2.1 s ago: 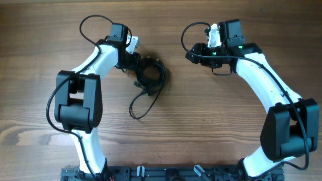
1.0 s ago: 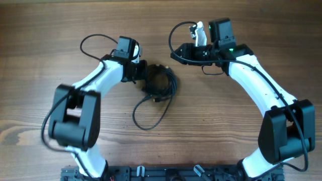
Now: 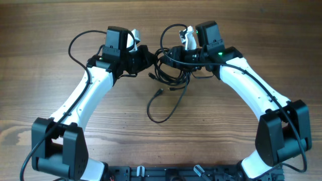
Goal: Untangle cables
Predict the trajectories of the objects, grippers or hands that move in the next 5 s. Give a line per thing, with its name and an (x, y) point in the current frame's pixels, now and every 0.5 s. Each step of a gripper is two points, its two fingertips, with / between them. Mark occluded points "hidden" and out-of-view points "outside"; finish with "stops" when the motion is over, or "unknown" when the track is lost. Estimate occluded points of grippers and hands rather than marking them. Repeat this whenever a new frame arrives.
tangled black cables: (171, 78) (176, 75) (185, 69) (203, 65) (217, 79) (202, 77) (189, 75) (186, 75) stops
robot's left gripper: (156, 59)/(156, 59) (166, 54)/(166, 54) (166, 48)/(166, 48) (145, 34)/(145, 34) (126, 29)/(126, 29) (146, 46)/(146, 46) (157, 51)/(157, 51) (167, 66)/(168, 65) (166, 66)/(174, 63) (165, 63)/(173, 59) (167, 62)/(174, 58)
robot's right gripper: (161, 61)/(168, 63) (163, 56)/(170, 59) (171, 57)/(171, 57) (196, 53)/(197, 53) (227, 65)/(227, 66) (192, 60)/(199, 61) (197, 55)/(205, 58) (202, 57)/(210, 61) stops

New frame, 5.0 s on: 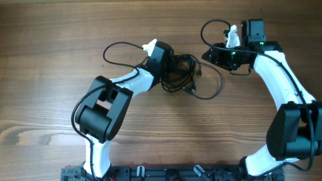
robot's left gripper: (167, 62)/(174, 58) (171, 61)/(172, 60) (176, 59)/(177, 59) (180, 50)/(180, 50) stops
robot's right gripper: (203, 57)/(212, 61) (203, 57)/(212, 61) (196, 51)/(204, 55) (187, 55)/(195, 60) (187, 59)/(193, 63) stops

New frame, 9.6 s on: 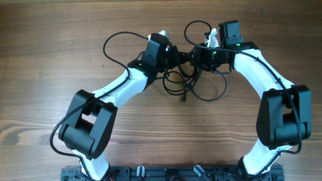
tangled black cables: (189, 75) (186, 74) (183, 72) (180, 69) (178, 64) (179, 60) (180, 60) (179, 60) (176, 61) (182, 60) (191, 59)
robot's left gripper: (181, 55)/(181, 55) (179, 54)/(179, 54) (174, 49)/(174, 49) (174, 46)/(174, 46) (179, 40)/(179, 40) (180, 37)/(180, 37) (180, 39)/(180, 39) (182, 44)/(182, 44) (179, 42)/(179, 42) (181, 39)/(181, 39) (184, 43)/(184, 43)
robot's right gripper: (185, 58)/(191, 63) (182, 58)/(188, 62) (185, 49)/(191, 52) (182, 50)/(189, 54) (182, 48)/(187, 52) (184, 43)/(189, 46) (189, 30)/(193, 34) (194, 33)/(198, 40) (185, 40)/(191, 48) (180, 42)/(185, 48) (196, 40)/(197, 40)

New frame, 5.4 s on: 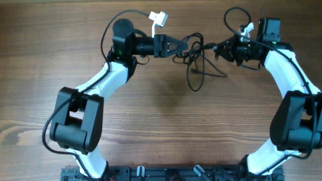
tangled black cables: (197, 57) (191, 59) (182, 63) (178, 67) (178, 69) (178, 71) (179, 72) stops
robot's left gripper: (187, 46)/(187, 46) (165, 36)/(165, 36) (161, 45)/(161, 45) (160, 59)/(160, 59) (157, 65)/(158, 64) (152, 73)/(162, 69) (154, 74)/(167, 71) (155, 77)/(168, 75) stops
robot's right gripper: (215, 49)/(215, 50) (212, 60)/(213, 61) (211, 62)/(217, 66) (211, 61)/(219, 67) (213, 55)/(224, 61) (213, 55)/(225, 61) (215, 58)/(227, 64) stops

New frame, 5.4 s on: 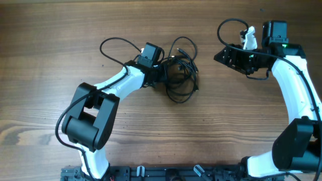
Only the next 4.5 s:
tangled black cables: (181, 72) (182, 72) (184, 72) (183, 72) (181, 71) (180, 71) (180, 71) (174, 70) (174, 65) (177, 56)
robot's left gripper: (157, 77)/(168, 75) (159, 78)/(172, 76) (162, 78)/(169, 77) (166, 77)/(166, 77) (168, 64)/(168, 64) (167, 62)/(167, 62) (166, 61)/(166, 61) (160, 58)/(160, 58) (166, 46)/(166, 46) (173, 34)/(173, 34)
robot's right gripper: (215, 58)/(228, 64) (216, 58)/(229, 64) (216, 58)/(229, 64) (216, 58)/(230, 64) (216, 58)/(230, 64) (216, 58)/(230, 64) (216, 58)/(230, 64) (216, 58)/(230, 64) (214, 55)/(227, 61) (198, 46)/(207, 50)

